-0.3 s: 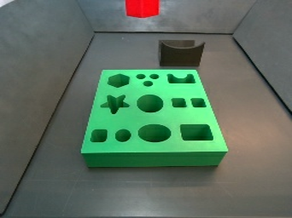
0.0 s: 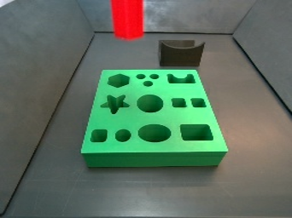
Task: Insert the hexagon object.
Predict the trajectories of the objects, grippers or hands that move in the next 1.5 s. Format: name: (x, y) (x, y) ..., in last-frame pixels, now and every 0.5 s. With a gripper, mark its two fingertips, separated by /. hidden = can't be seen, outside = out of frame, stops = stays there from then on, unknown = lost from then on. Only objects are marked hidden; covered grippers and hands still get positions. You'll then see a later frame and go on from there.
red hexagonal peg: (127, 8) (120, 34) (116, 53) (117, 68)
robot gripper: outside (103, 46)/(132, 45) (101, 55)/(129, 54) (104, 70)/(130, 70)

